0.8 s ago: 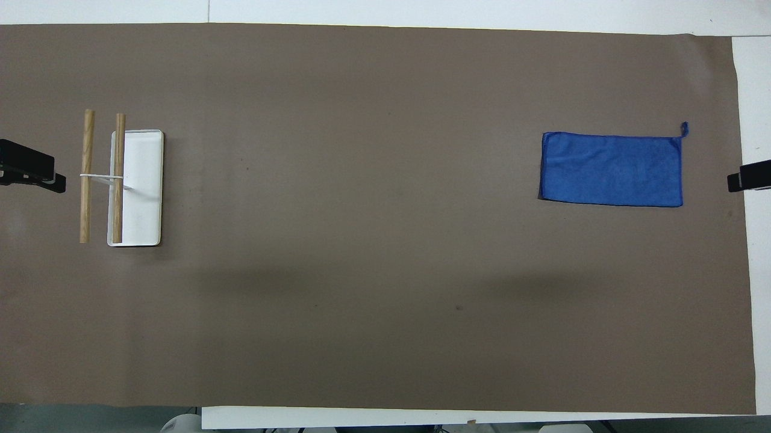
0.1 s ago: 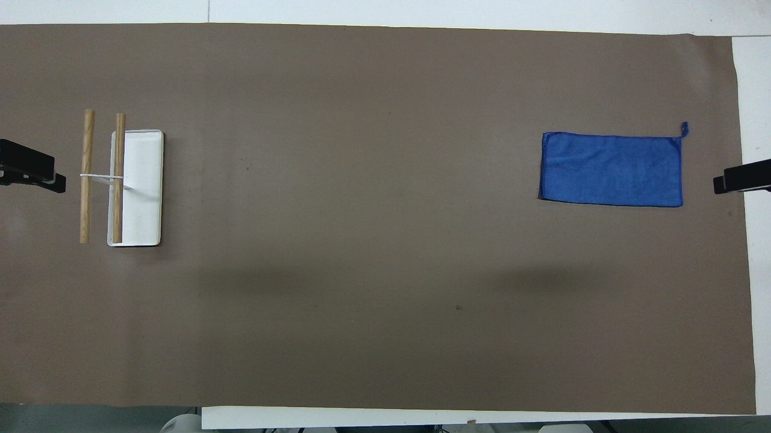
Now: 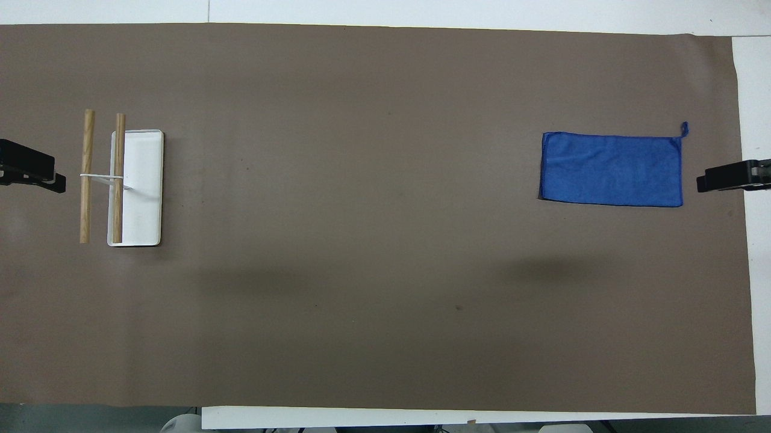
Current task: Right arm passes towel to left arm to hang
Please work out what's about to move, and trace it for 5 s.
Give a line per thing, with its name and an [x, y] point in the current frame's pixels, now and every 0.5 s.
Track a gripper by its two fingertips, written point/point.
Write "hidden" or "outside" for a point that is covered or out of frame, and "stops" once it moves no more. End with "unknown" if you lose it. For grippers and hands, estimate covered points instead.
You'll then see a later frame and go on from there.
blue towel: [612, 170] [612, 170] [612, 170] [612, 170] [609, 171] [580, 175] [494, 183] [384, 186] [305, 178] [298, 180] [293, 182]
robot's left gripper: [58, 182]/outside [58, 182]/outside [58, 182]/outside [58, 182]/outside [58, 182]/outside [58, 182]/outside [58, 182]/outside [58, 182]/outside [59, 176]/outside [147, 124]/[123, 181] [226, 132]/[225, 189]
robot's right gripper: [764, 182]/[702, 185] [688, 174]/[641, 181] [665, 173]/[624, 181] [655, 175]/[618, 182] [635, 177]/[629, 178] [618, 178]/[616, 178] [515, 180]/[512, 179] [401, 174]/[399, 171] [329, 168]/[328, 165] [320, 170]/[319, 167] [318, 172]/[317, 168]

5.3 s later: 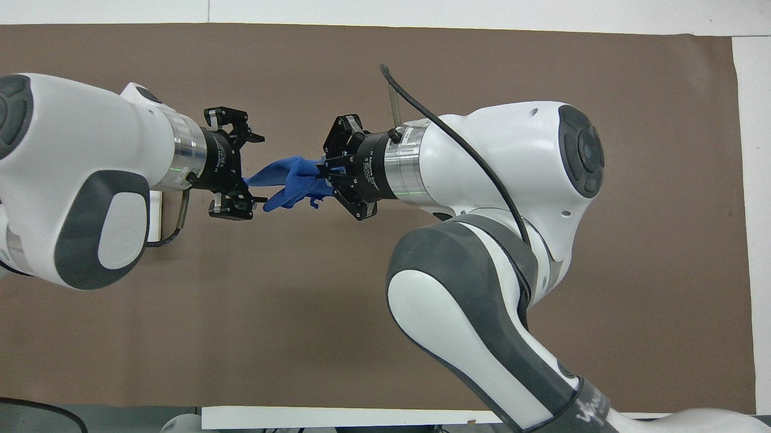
blue towel: [293, 182] [295, 182] [296, 182] [294, 184] [266, 180] [205, 160] [146, 151] [117, 139] [99, 133] [98, 141] [104, 148]
robot's left gripper: [259, 140]/[261, 195] [274, 155]/[275, 178] [283, 168]/[283, 169] [283, 166]/[283, 168] [256, 151]/[256, 152] [185, 137]/[185, 138] [118, 125]/[118, 127] [75, 105]/[74, 106] [26, 100]/[26, 101] [34, 135]/[34, 138] [41, 155]/[38, 167]
robot's right gripper: [318, 172]/[317, 168] [318, 172]/[317, 169] [317, 173]/[317, 169] [323, 181]/[317, 157] [403, 177]/[364, 139] [581, 150]/[530, 144] [689, 179]/[633, 176] [750, 177]/[688, 176] stops

